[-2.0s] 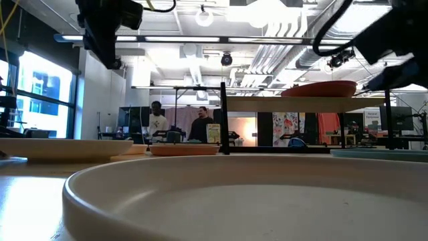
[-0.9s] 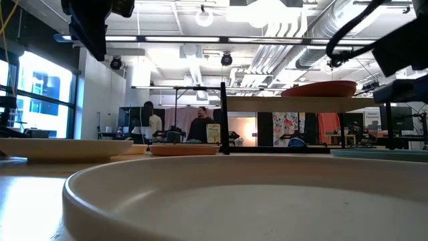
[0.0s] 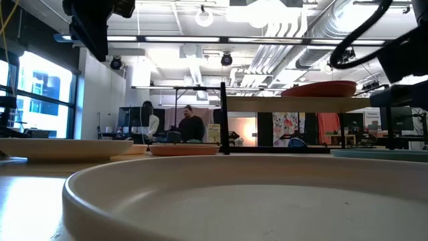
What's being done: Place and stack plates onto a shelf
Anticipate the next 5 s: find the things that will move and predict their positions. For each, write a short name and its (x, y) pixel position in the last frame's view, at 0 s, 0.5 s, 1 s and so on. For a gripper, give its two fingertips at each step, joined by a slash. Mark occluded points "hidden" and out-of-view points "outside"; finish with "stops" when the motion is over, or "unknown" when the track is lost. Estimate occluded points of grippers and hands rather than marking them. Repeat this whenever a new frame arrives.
purple plate: hidden hidden hidden (410, 76) (353, 52) (316, 54) (319, 58) (318, 68) (315, 81) stops
robot's left gripper: (104, 61)/(105, 56) (104, 61)/(105, 56) (104, 61)/(105, 56) (104, 61)/(106, 56) (112, 59)/(113, 54) (126, 65)/(128, 63) (146, 65)/(148, 65) (146, 69)/(149, 69) (143, 71)/(144, 71) stops
robot's right gripper: outside outside outside outside (392, 56)/(392, 56) (349, 59)/(349, 59) (355, 60)/(355, 60) (346, 70)/(346, 70) (347, 77)/(347, 77) (348, 80)/(348, 80) (346, 79)/(351, 81)

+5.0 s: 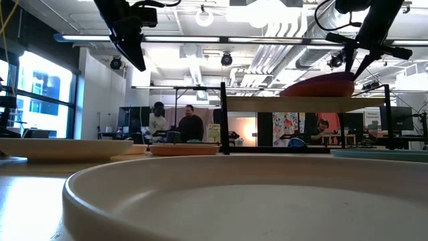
robot's left gripper: (143, 71)/(144, 71) (143, 71)/(144, 71) (144, 71)/(145, 70) (143, 71)/(144, 71) (117, 102)/(117, 102) (87, 125)/(87, 125) (83, 131)/(84, 132) (79, 137)/(80, 138) (74, 144)/(74, 146) stops
robot's right gripper: (346, 79)/(351, 81) (347, 70)/(353, 73) (343, 77)/(350, 79) (347, 69)/(354, 72) (317, 33)/(321, 39) (308, 24)/(310, 30) (306, 27)/(308, 33) stops

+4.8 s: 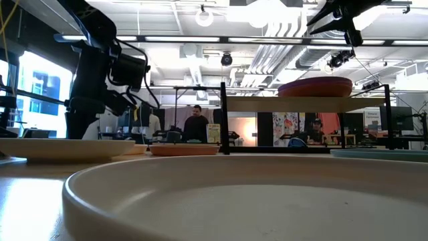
beige plate: (63, 150) (69, 147) (82, 123) (101, 86) (92, 66) (83, 52) (86, 50) (94, 51) (110, 47) (122, 51) (126, 52)
robot's left gripper: (73, 146)/(74, 147) (73, 144)/(73, 144) (92, 115)/(92, 115) (99, 80)/(99, 80) (100, 68)/(100, 68) (89, 62)/(89, 62) (85, 67)/(85, 67) (97, 66)/(97, 66) (110, 64)/(110, 64) (115, 65)/(115, 65) (115, 65)/(115, 64)
robot's right gripper: (306, 27)/(308, 33) (306, 27)/(308, 33) (298, 6)/(299, 12) outside outside/(242, 5) (218, 13)/(223, 28) outside/(202, 15) (183, 34)/(193, 45) (187, 39)/(198, 50) (195, 47)/(196, 47) (199, 50)/(199, 50)

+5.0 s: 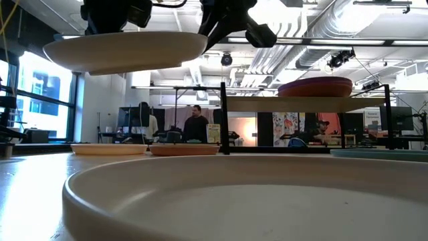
beige plate: (126, 52) (128, 44) (177, 54) (230, 30) (268, 29) (291, 44) (305, 62) (310, 75) (312, 77) (314, 79) (315, 80)
robot's left gripper: (115, 65)/(115, 64) (117, 65)/(118, 59) (128, 43)/(129, 36) (134, 46)/(134, 41) (141, 57)/(142, 54) (141, 64)/(143, 63) (140, 67)/(142, 65) stops
robot's right gripper: (199, 50)/(199, 50) (203, 53)/(203, 53) (234, 55)/(235, 55) (269, 31)/(269, 31) (299, 28)/(299, 28) (324, 43)/(324, 43) (336, 63)/(336, 63) (341, 74)/(341, 74) (344, 78)/(344, 78) (343, 78)/(346, 79) (339, 74)/(348, 77)

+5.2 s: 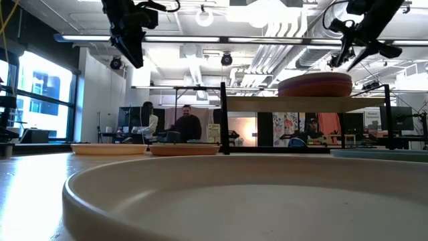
robot's left gripper: (139, 68)/(141, 67) (144, 67)/(146, 66) (144, 67)/(146, 66) (144, 67)/(146, 66) (144, 67)/(146, 66) (144, 67)/(146, 66) (135, 88)/(138, 87) (113, 122)/(115, 122) (109, 137)/(112, 139) (108, 146)/(110, 147) (108, 153)/(110, 155)
robot's right gripper: (336, 67)/(344, 71) (303, 54)/(310, 60) (285, 66)/(293, 71) (295, 74)/(300, 77) (303, 78)/(308, 80) (311, 81)/(316, 83) (269, 49)/(273, 54) (270, 49)/(274, 54) stops

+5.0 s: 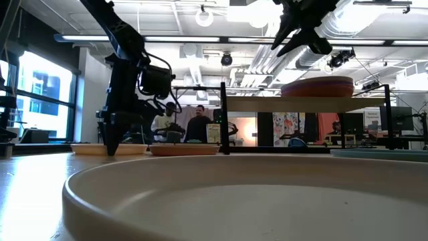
light orange plate: (110, 149) (100, 149) (121, 119) (144, 88) (166, 58) (171, 43) (174, 40) (175, 46) (176, 60) (183, 55) (188, 49)
robot's left gripper: (108, 153)/(110, 155) (103, 153)/(103, 153) (111, 127)/(111, 127) (137, 80)/(137, 80) (142, 59)/(142, 59) (141, 48)/(141, 48) (140, 47)/(140, 47) (140, 54)/(140, 54) (143, 65)/(143, 65) (149, 61)/(149, 62) (158, 56)/(157, 56)
robot's right gripper: (272, 51)/(276, 55) (272, 51)/(276, 55) (270, 51)/(274, 55) (256, 35)/(259, 40) (242, 6)/(244, 12) outside outside (221, 8)/(225, 13) (217, 33)/(221, 37) (215, 38)/(221, 45) (217, 42)/(223, 47)

